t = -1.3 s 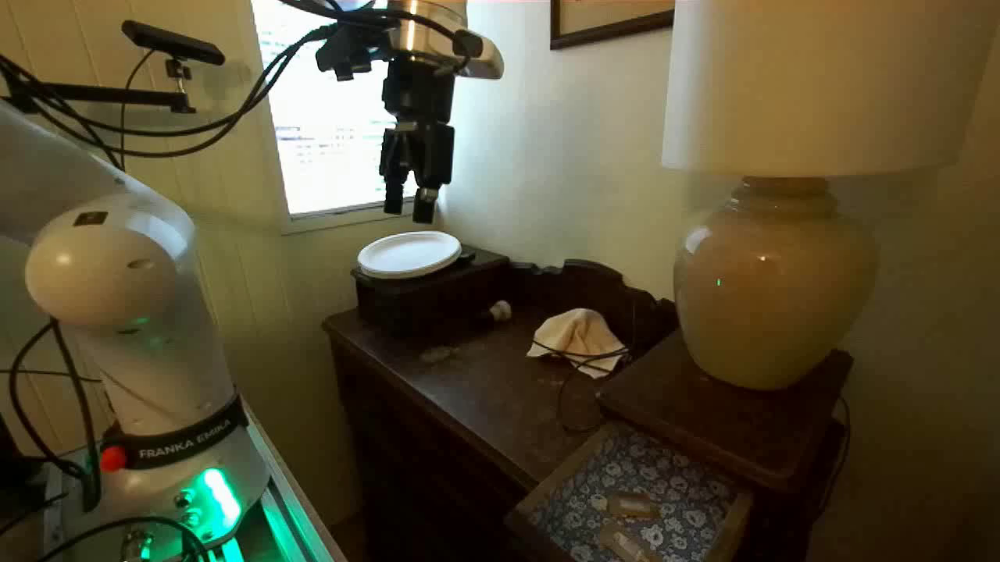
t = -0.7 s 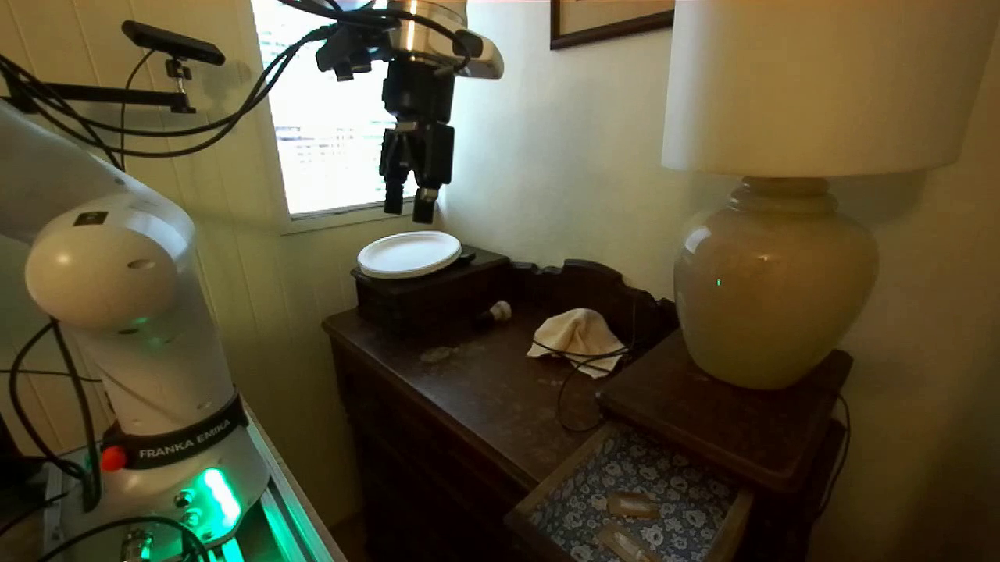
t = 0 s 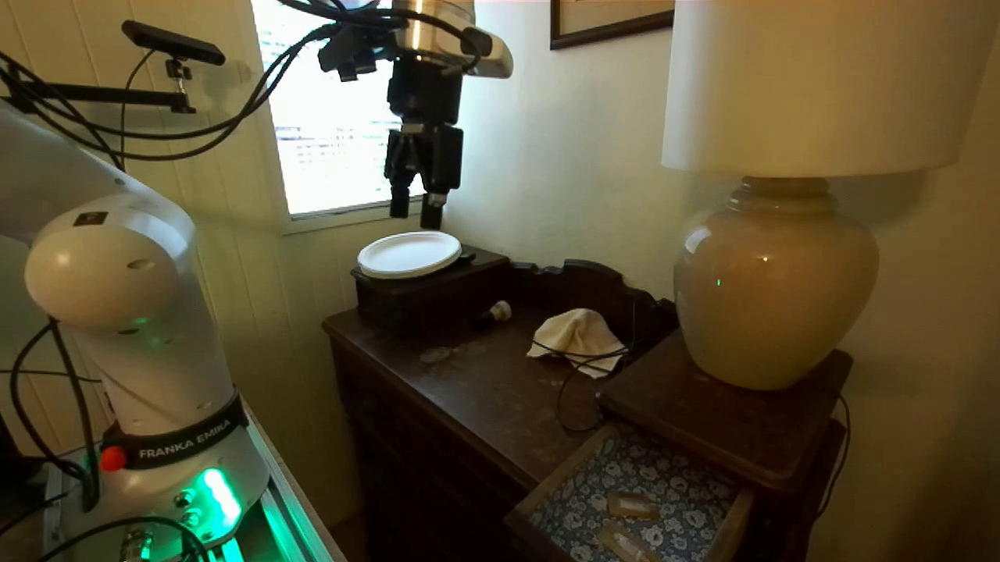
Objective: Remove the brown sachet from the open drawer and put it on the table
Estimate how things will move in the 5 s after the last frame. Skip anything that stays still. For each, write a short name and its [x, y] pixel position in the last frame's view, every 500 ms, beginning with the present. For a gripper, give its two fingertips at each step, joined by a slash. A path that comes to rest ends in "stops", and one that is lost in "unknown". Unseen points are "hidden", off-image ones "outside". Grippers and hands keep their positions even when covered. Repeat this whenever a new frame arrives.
gripper: [431, 227]/[402, 218] [480, 259]/[431, 246] [538, 290]/[476, 277] [563, 315]/[504, 296] [613, 390]/[559, 356] [625, 472]/[587, 410] [634, 490]/[599, 424] [642, 523]/[604, 454] outside/[600, 509] [623, 556]/[601, 517] [615, 560]/[599, 527]

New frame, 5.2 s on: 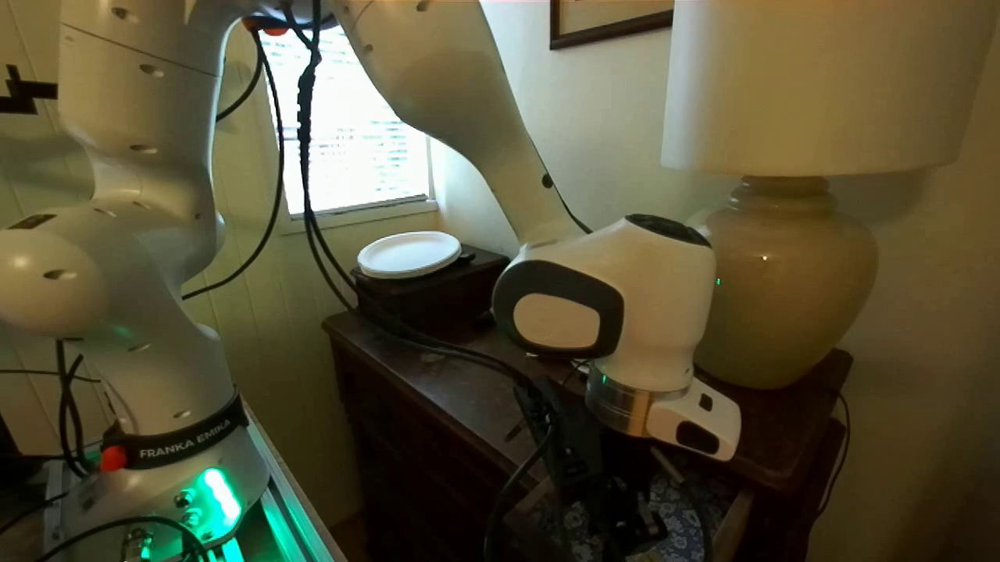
brown sachet: hidden hidden hidden [620, 537] [620, 537] [620, 537] hidden hidden hidden hidden [625, 505]
gripper: [611, 560]/[597, 534] [611, 553]/[605, 541] [611, 545]/[609, 542] [624, 515]/[622, 512] [612, 498]/[609, 491] [621, 528]/[604, 485] [616, 558]/[598, 502] outside/[599, 512] [616, 539]/[611, 523] [616, 535]/[615, 531] [631, 522]/[630, 519]

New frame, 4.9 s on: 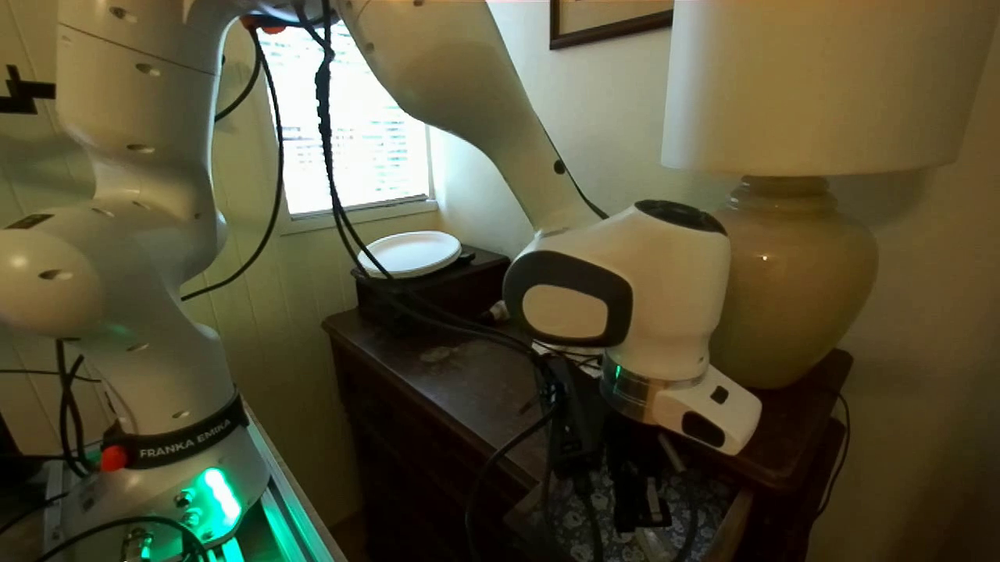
brown sachet: [630, 523] [612, 457] [594, 391] [570, 339] [522, 337] [524, 337] [534, 336] [545, 359] [546, 373] stops
gripper: [623, 530]/[622, 528] [638, 482]/[637, 479] [632, 395]/[630, 393] [569, 340]/[567, 339] [522, 341]/[521, 340] [523, 337]/[522, 337] [534, 334]/[533, 333] [548, 361]/[548, 360] [551, 368]/[546, 364] [562, 359]/[537, 346] [560, 297]/[524, 289]

